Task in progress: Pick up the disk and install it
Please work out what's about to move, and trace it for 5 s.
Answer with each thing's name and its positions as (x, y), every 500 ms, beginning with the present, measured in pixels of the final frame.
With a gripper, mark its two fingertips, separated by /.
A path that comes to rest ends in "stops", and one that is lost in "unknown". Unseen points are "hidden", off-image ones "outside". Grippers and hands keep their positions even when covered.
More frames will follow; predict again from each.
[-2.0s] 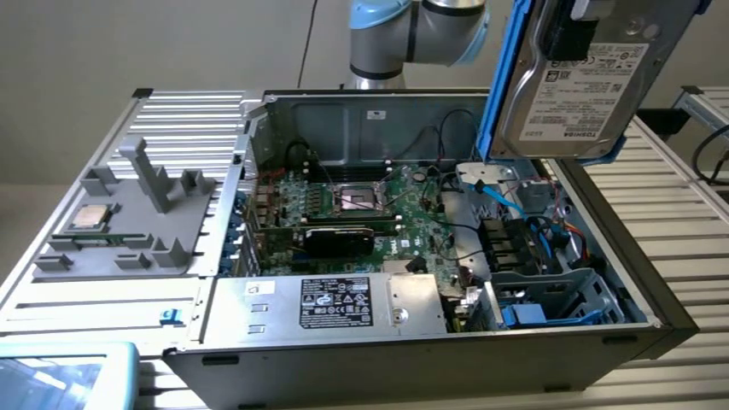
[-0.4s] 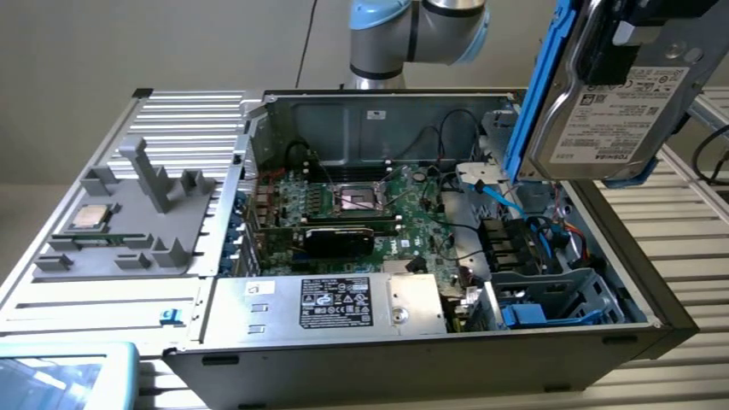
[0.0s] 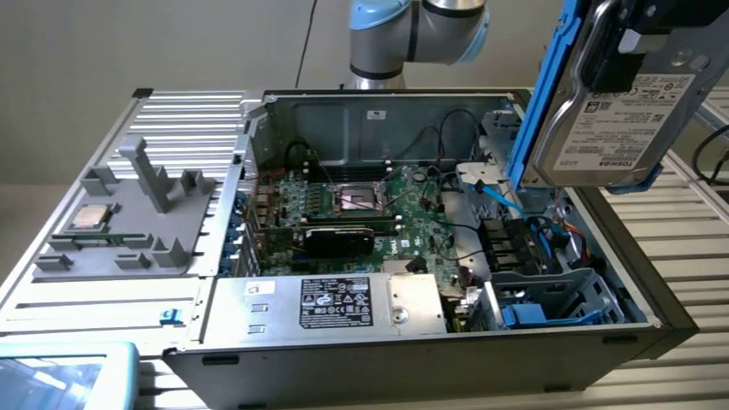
hard disk in blue caddy: (630, 82) (636, 84) (638, 85) (638, 85) (642, 86) (647, 86) (649, 91) (649, 102) (647, 114) (643, 126) (639, 139)
gripper: (584, 67)/(605, 86) (592, 70)/(614, 89) (593, 70)/(615, 89) (593, 70)/(615, 89) (593, 70)/(615, 89) (600, 70)/(622, 89) (605, 73)/(628, 93) (605, 83)/(627, 104) (602, 95)/(623, 117) (599, 108)/(620, 131) (596, 121)/(616, 144)

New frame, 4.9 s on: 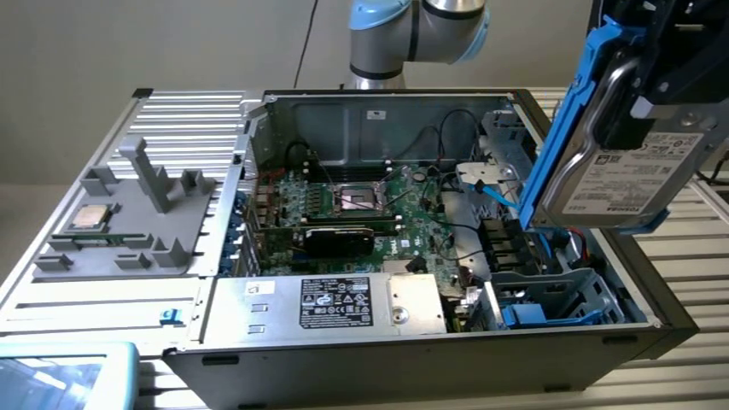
hard disk in blue caddy: (640, 137) (634, 150) (630, 163) (626, 173) (622, 183) (621, 185) (619, 188) (616, 193) (613, 198) (611, 202) (608, 205)
gripper: (597, 118)/(617, 142) (594, 131)/(613, 155) (591, 143)/(609, 167) (588, 154)/(605, 179) (583, 164)/(599, 189) (582, 167)/(597, 192) (580, 166)/(596, 191) (578, 171)/(593, 196) (574, 179)/(589, 204) (572, 183)/(587, 208) (571, 184)/(586, 209)

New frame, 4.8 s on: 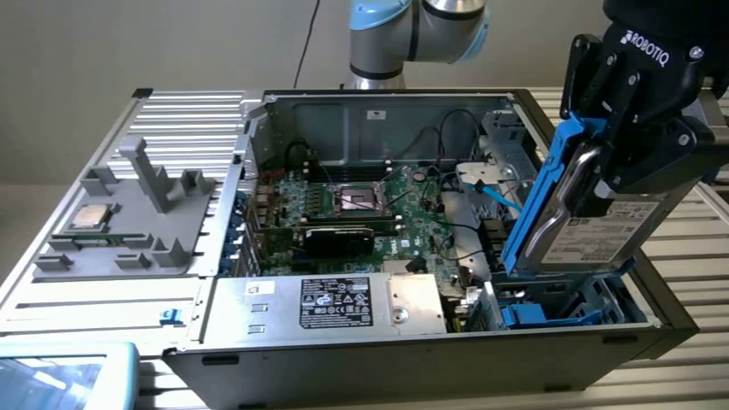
hard disk in blue caddy: (609, 204) (607, 208) (605, 212) (602, 216) (599, 222) (596, 227) (593, 232) (591, 235) (589, 238) (587, 241) (585, 244)
gripper: (571, 184)/(587, 209) (569, 187)/(585, 212) (566, 193)/(581, 218) (564, 198)/(579, 223) (562, 203)/(576, 228) (559, 209)/(573, 234) (558, 213)/(572, 238) (557, 216)/(571, 241) (555, 219)/(569, 244) (553, 222)/(567, 247) (551, 226)/(564, 251)

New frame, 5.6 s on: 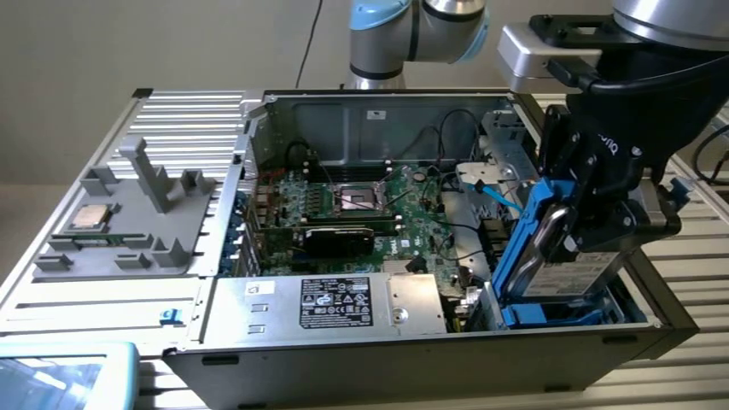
hard disk in blue caddy: (582, 248) (579, 253) (576, 257) (575, 259) (569, 268) (560, 283) (551, 297) (542, 312) (539, 318) stops
gripper: (547, 229)/(560, 254) (544, 233)/(557, 258) (542, 236)/(554, 261) (541, 238)/(553, 263) (541, 240)/(552, 265) (539, 243)/(550, 267) (538, 238)/(554, 272) (542, 236)/(560, 273) stops

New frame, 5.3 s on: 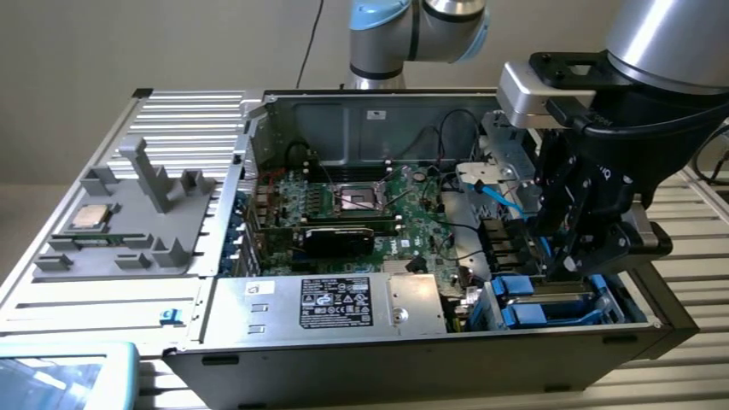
gripper: (543, 234)/(561, 272) (543, 234)/(561, 271) (555, 233)/(574, 270) (566, 230)/(586, 267) (577, 214)/(598, 252) (591, 210)/(614, 246) (600, 205)/(623, 241) (598, 202)/(621, 237) (598, 203)/(620, 237) (592, 199)/(617, 238) (587, 204)/(610, 243)

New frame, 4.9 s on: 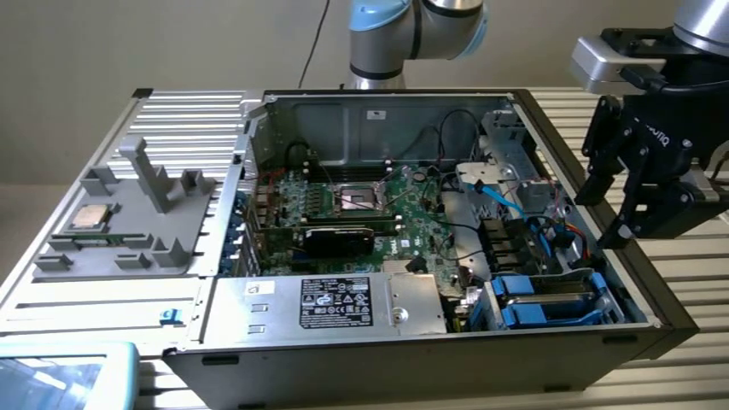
gripper: (588, 203)/(611, 242) (586, 205)/(608, 244) (583, 209)/(603, 247) (580, 211)/(597, 249) (573, 208)/(590, 245) (568, 209)/(583, 245) (564, 211)/(577, 247) (562, 211)/(573, 247) stops

